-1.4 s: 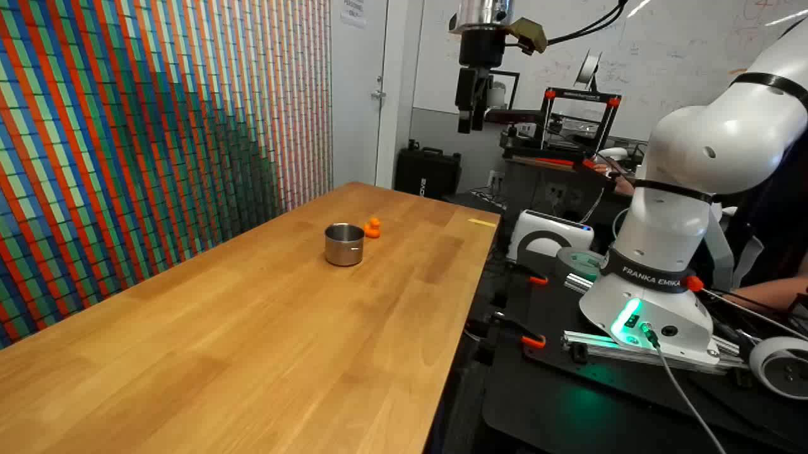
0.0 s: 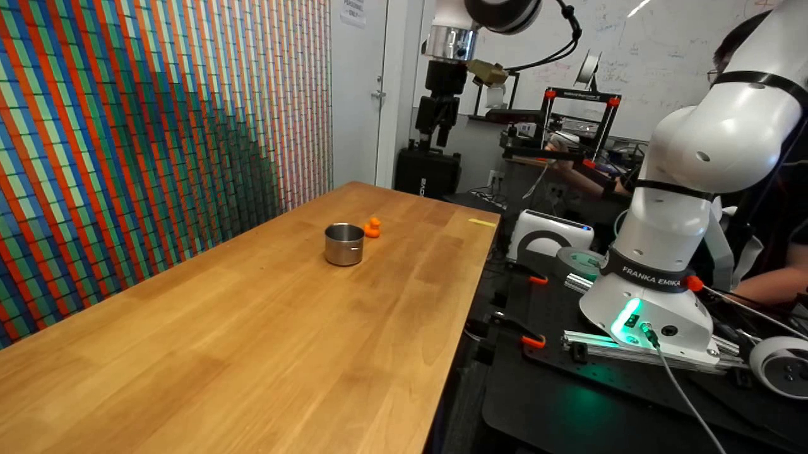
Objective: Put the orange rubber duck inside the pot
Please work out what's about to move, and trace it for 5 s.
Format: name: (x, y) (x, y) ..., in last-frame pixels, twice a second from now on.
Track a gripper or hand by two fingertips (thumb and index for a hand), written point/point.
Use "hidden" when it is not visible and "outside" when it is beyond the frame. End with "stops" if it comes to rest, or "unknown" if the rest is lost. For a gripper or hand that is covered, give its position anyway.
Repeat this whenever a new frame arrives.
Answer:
orange rubber duck: (372, 228) (372, 228) (372, 228) (373, 228) (374, 228) (373, 222) (363, 214) (346, 215) (343, 235) hidden hidden
human hand: (552, 145)/(544, 150) (520, 157)/(513, 163) (502, 162)/(496, 168) (499, 166)/(493, 173) (510, 162)/(503, 170) (517, 150)/(510, 158) (518, 142)/(511, 149) (513, 154)/(506, 159) (510, 159)/(504, 164) (528, 135)/(521, 143) (548, 134)/(539, 142)
gripper: (440, 146)/(424, 153) (413, 177)/(396, 187) (390, 205)/(373, 217) (376, 217)/(358, 230) (375, 231)/(366, 238) (382, 227)/(374, 233) (359, 212)/(350, 217) (337, 220)/(328, 225) (346, 223)/(337, 228) (353, 219)/(333, 230) (370, 175)/(350, 185)

